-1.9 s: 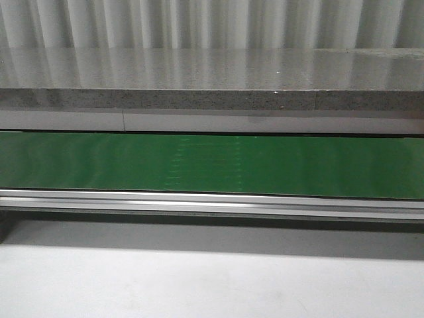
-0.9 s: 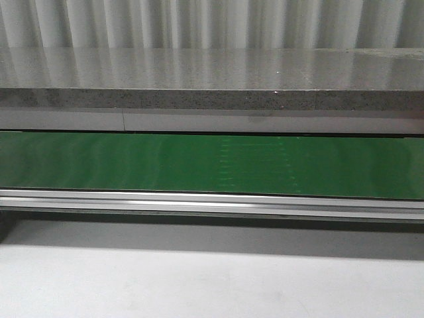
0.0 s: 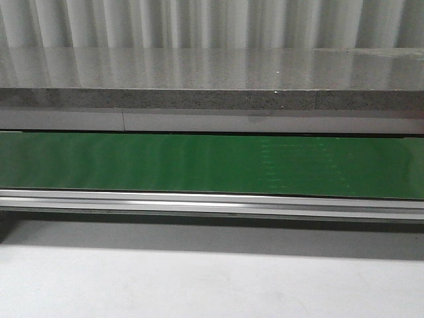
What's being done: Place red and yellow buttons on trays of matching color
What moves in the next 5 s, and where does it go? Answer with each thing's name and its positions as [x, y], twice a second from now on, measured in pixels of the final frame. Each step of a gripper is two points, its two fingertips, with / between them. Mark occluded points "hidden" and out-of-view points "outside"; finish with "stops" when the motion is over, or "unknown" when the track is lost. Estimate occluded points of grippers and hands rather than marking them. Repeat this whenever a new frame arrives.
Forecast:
red push button: hidden hidden hidden hidden hidden hidden hidden [11, 131] [32, 131] [58, 131] [83, 131]

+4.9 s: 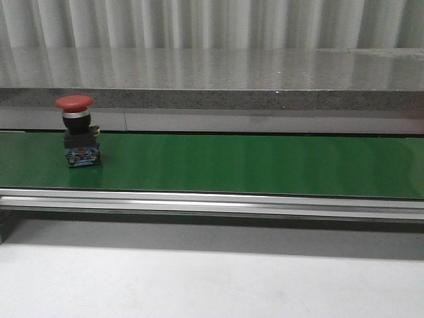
red push button: [79, 131] [102, 132] [125, 132] [148, 133] [175, 133] [201, 133] [227, 134] [252, 134] [277, 134] [304, 133] hidden
yellow push button: hidden hidden hidden hidden hidden [8, 131] [27, 131] [49, 131] [73, 131] [97, 132] [121, 132]
robot's right gripper: outside outside outside outside outside outside outside outside [322, 99]/[359, 103] [296, 123]/[324, 124] [323, 89]/[344, 90]

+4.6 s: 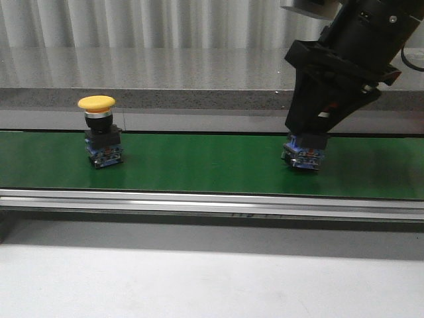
yellow push button: [101, 132] [125, 132] [149, 133] [174, 133] [199, 134] [224, 134] [250, 134] [275, 135] [302, 135] [328, 136] [354, 136]
robot's right gripper: [299, 125]/[320, 125] [356, 64]/[378, 67] outside outside outside outside outside outside outside outside [410, 1]/outside

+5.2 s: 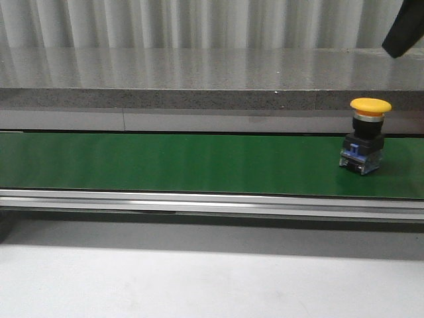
yellow push button: [365, 136] [392, 136] [411, 127] [422, 93] hidden hidden hidden hidden hidden hidden hidden
robot's right gripper: [403, 47]/outside [383, 104]/[419, 115] [391, 118]/[414, 123] outside outside outside outside outside outside outside outside

